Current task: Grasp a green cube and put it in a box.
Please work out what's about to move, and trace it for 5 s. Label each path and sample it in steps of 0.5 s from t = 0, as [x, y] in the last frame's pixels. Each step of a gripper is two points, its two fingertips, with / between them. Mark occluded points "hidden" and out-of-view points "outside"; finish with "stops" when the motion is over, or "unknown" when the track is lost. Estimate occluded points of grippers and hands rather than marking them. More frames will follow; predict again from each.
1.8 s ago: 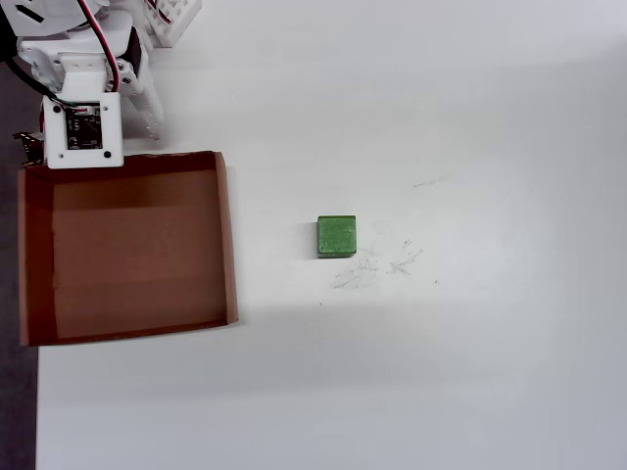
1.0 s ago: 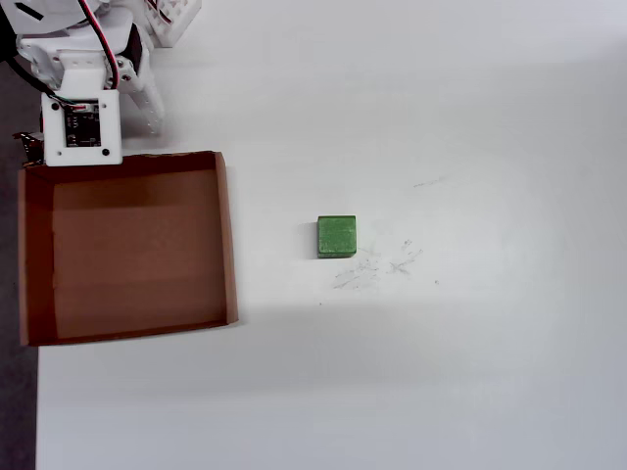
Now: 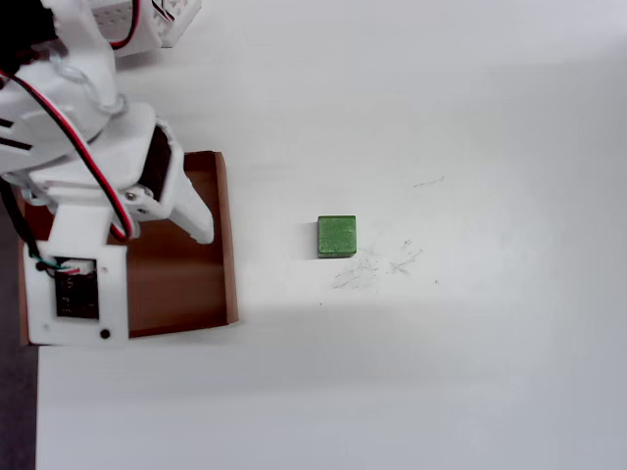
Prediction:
green cube: [337, 237] [337, 237] [337, 237] [337, 237] [337, 237] [337, 237] [337, 237] [337, 237] hidden hidden [312, 238]
white robot gripper: [207, 242]/[119, 246] [292, 253]/[211, 257] [364, 259]/[291, 263] [379, 244]/[313, 251] [377, 239]/[314, 245] [374, 236]/[316, 242] [368, 234]/[317, 240] [360, 235]/[316, 240] [359, 236]/[317, 240] [359, 236]/[317, 241] [335, 237]/[290, 241]

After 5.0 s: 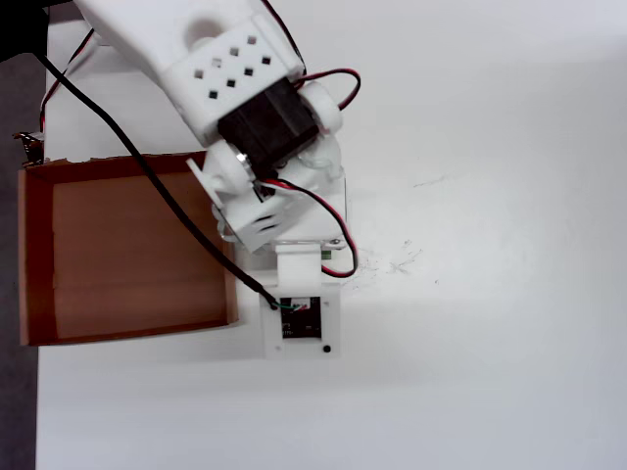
green cube: [312, 238] [229, 230] [176, 224] [134, 224] [143, 231] stops
white robot gripper: [335, 237]/[290, 241] [257, 231]/[207, 237] [205, 227]/[153, 235] [162, 230]/[112, 236] [170, 237]/[117, 241] [166, 243]/[104, 248] [151, 206]/[86, 216] [147, 156]/[94, 169] [149, 125]/[111, 137] [153, 130]/[112, 140] [161, 133]/[111, 142]

